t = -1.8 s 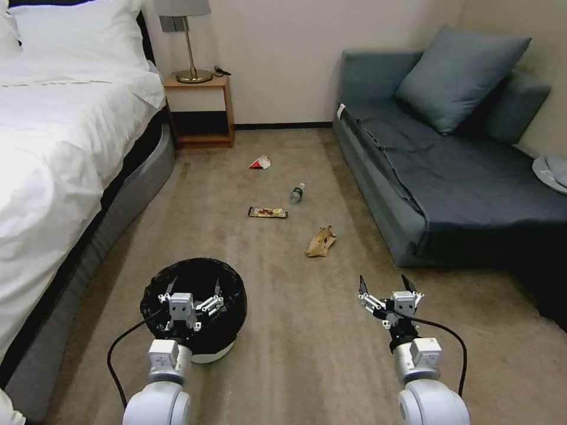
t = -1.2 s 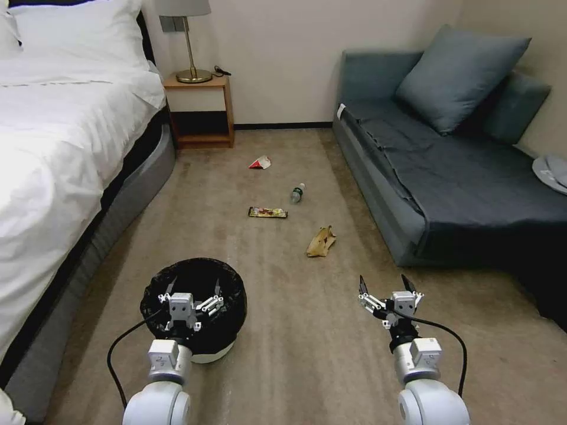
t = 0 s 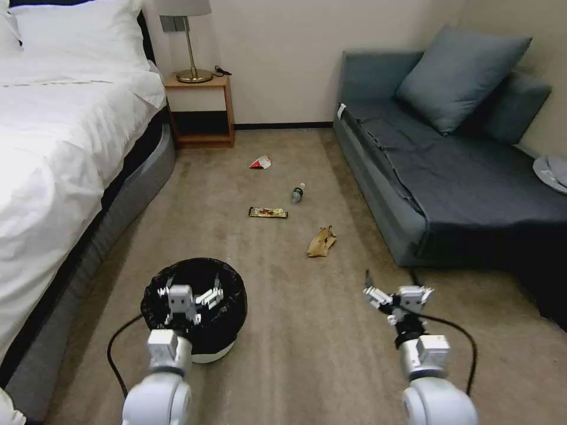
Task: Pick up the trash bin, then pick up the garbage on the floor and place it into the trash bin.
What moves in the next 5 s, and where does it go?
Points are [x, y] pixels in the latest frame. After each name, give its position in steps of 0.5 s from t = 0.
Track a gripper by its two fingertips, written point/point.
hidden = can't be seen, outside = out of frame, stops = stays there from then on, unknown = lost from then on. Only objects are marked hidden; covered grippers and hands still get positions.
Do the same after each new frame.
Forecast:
trash bin with black liner: [194, 309] [194, 309] [194, 309] [194, 309] [194, 309] [194, 309] [194, 309] [194, 308] [192, 305] [187, 299] [183, 292]
robot's left gripper: [177, 279]/[218, 280] [183, 261]/[223, 259] [167, 271]/[207, 268] [121, 298]/[165, 288] [116, 299]/[155, 288] [131, 303]/[167, 293] [134, 307]/[167, 298] [147, 304]/[161, 300] [153, 304]/[156, 303] [149, 293]/[150, 292] [137, 284]/[138, 283]
robot's right gripper: [404, 274]/[363, 276] [449, 256]/[396, 253] [431, 260]/[383, 255] [438, 257]/[391, 249] [435, 257]/[389, 249] [438, 255]/[390, 248] [438, 254]/[390, 246] [439, 255]/[390, 248] [437, 254]/[389, 247] [435, 252]/[387, 246] [414, 257]/[367, 256]

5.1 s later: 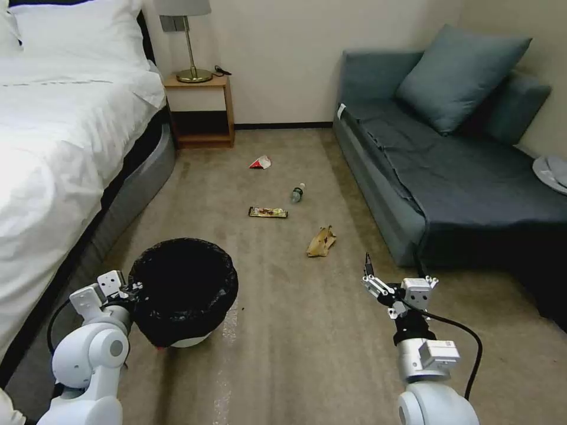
crumpled brown paper bag: [321, 243] [324, 260] [327, 277] [330, 294] [332, 310] [333, 320] [333, 320] [333, 320] [334, 320] [334, 320] [341, 305]
clear plastic bottle with green label: [298, 193] [299, 204] [301, 215] [302, 226] [302, 236] [302, 242] stops
gold snack wrapper: [268, 212] [268, 225] [268, 238] [268, 251] [266, 262] [266, 269] stops
robot's left gripper: [138, 283]/[139, 283] [139, 284]/[141, 283] [136, 284]/[138, 283] [138, 283]/[140, 282] [138, 282]/[140, 281] [139, 278]/[141, 278] [136, 272]/[137, 271] [135, 280]/[137, 280] [133, 283]/[134, 282] [131, 283]/[132, 282] [136, 283]/[138, 282]
robot's right gripper: [414, 257]/[367, 256] [415, 256]/[367, 255] [413, 255]/[365, 255] [410, 255]/[363, 255] [407, 254]/[360, 256] [393, 257]/[349, 258] [344, 298]/[313, 289] [338, 315]/[311, 303] [351, 323]/[324, 312] [345, 324]/[331, 318] [343, 314]/[343, 314]

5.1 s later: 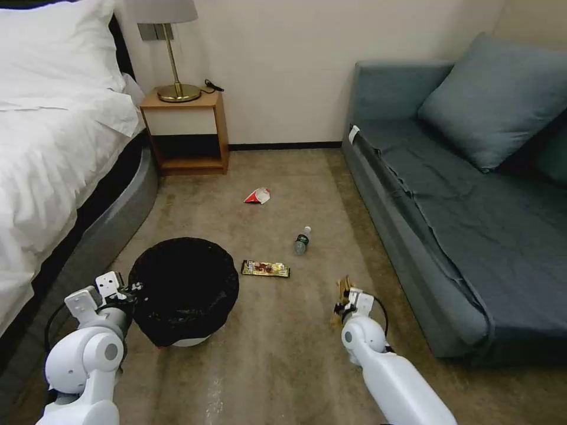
trash bin with black liner: [183, 290] [192, 292] [188, 291] [189, 288] [189, 287] [189, 287] [189, 288] [176, 284] [165, 283] stops
crumpled brown paper bag: [343, 301] [304, 228] [243, 246] [186, 278] [186, 274] [189, 269] [195, 291] [185, 292] [175, 291] stops
robot's left gripper: [139, 283]/[140, 282] [148, 283]/[150, 283] [142, 279]/[143, 279] [146, 277]/[147, 277] [147, 276]/[148, 275] [146, 276]/[147, 275] [146, 276]/[148, 276] [131, 275]/[133, 274] [118, 276]/[119, 275] [116, 278]/[117, 277] [114, 279]/[116, 278]
robot's right gripper: [344, 304]/[344, 304] [315, 233]/[314, 233] [272, 246]/[272, 246] [182, 285]/[182, 285] [195, 272]/[195, 272] [200, 271]/[193, 275] [210, 262]/[182, 275] [234, 210]/[197, 218] [328, 203]/[294, 209] [353, 223]/[316, 234] [343, 232]/[307, 244]

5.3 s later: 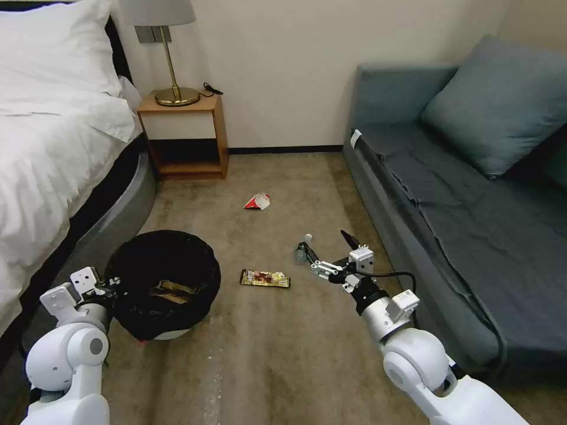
trash bin with black liner: [163, 284] [160, 284] [160, 283] [160, 283] [161, 283] [163, 285] [164, 287] [160, 286] [155, 286] [146, 284] [141, 284]
crumpled brown paper bag: [173, 292] [171, 292] [170, 291] [170, 291] [171, 291] [172, 293] [173, 295] [169, 295] [165, 295] [158, 293] [154, 293]
clear plastic bottle with green label: [303, 250] [304, 260] [304, 278] [306, 298] [308, 312] [308, 319] [308, 320] [308, 320] [308, 320] hidden hidden
gold snack wrapper: [265, 279] [264, 292] [263, 313] [262, 337] [261, 356] [260, 364] stops
robot's left gripper: [115, 278]/[117, 277] [112, 275]/[113, 275] [112, 277]/[113, 276] [112, 277]/[113, 276] [113, 277]/[114, 276] [115, 277]/[116, 276] [116, 277]/[117, 276] [113, 283]/[115, 282] [108, 278]/[109, 277] [97, 275]/[99, 274] [89, 276]/[91, 275]
robot's right gripper: [341, 233]/[305, 245] [337, 234]/[301, 247] [336, 236]/[300, 249] [335, 236]/[299, 250] [333, 238]/[298, 251] [331, 249]/[297, 257] [313, 269]/[280, 273] [315, 289]/[284, 291] [327, 314]/[297, 317] stops

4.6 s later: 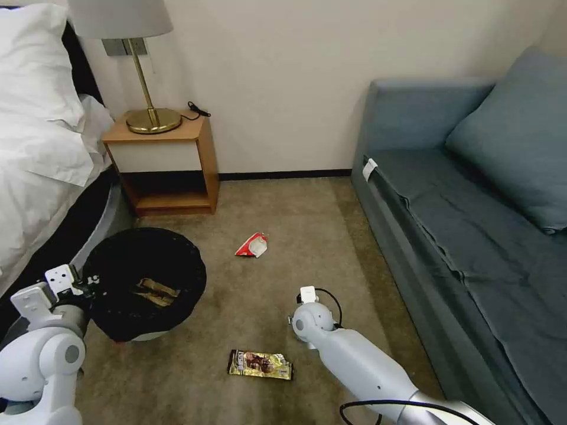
trash bin with black liner: [144, 283] [140, 284] [137, 285] [145, 285] [152, 284] [155, 283] [157, 284] [150, 287] [139, 291] [132, 292] [131, 291]
crumpled brown paper bag: [157, 292] [153, 293] [151, 294] [159, 294] [164, 292] [166, 291] [167, 292] [161, 295] [151, 299] [145, 301] [144, 299]
clear plastic bottle with green label: hidden hidden hidden [255, 217] [217, 241] [179, 266] [170, 277] [160, 286] [143, 297] [132, 303] [130, 302]
robot's left gripper: [95, 275]/[96, 274] [88, 276]/[90, 275] [83, 279]/[85, 278] [93, 278]/[95, 277] [104, 275]/[106, 274] [107, 275]/[108, 274] [109, 276]/[111, 275] [107, 278]/[109, 277] [90, 281]/[92, 281] [82, 283]/[83, 282] [77, 280]/[79, 279]
robot's right gripper: [324, 315]/[295, 318] [323, 317]/[297, 319] [314, 318]/[303, 319] [297, 251]/[291, 252] [207, 236]/[200, 236] [178, 275]/[170, 277] [181, 263]/[158, 270] [182, 260]/[138, 273] [277, 207]/[239, 209] [324, 296]/[290, 308] [301, 310]/[274, 337]

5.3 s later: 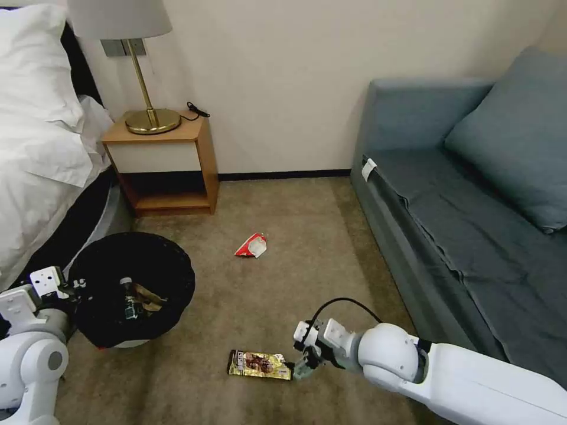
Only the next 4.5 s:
trash bin with black liner: [130, 290] [126, 292] [122, 294] [118, 295] [118, 295] [119, 293] [120, 293] [122, 294] [125, 291] [129, 289]
crumpled brown paper bag: [144, 298] [140, 300] [137, 302] [133, 304] [133, 304] [134, 302] [135, 302] [137, 302] [141, 300] [145, 298]
clear plastic bottle with green label: [129, 300] [125, 303] [120, 306] [115, 308] [114, 308] [116, 307] [117, 307] [119, 307] [123, 303] [128, 301]
gold snack wrapper: [260, 365] [260, 365] [260, 365] [260, 365] [261, 365] [261, 366] [262, 364] [266, 354] [264, 296] [245, 216]
robot's left gripper: [79, 278]/[81, 277] [74, 281]/[76, 280] [64, 284]/[66, 284] [57, 287]/[59, 286] [53, 286]/[56, 285] [54, 285]/[56, 284] [58, 285]/[60, 284] [60, 286]/[62, 285] [67, 281]/[69, 280] [75, 280]/[77, 279]
robot's right gripper: [302, 324]/[285, 361] [275, 352]/[263, 392] [278, 355]/[268, 392] [270, 351]/[260, 387] [264, 351]/[256, 380] [272, 359]/[268, 375] [276, 364]/[274, 374] [276, 364]/[276, 365] [282, 306]/[281, 306] [246, 225]/[246, 226]

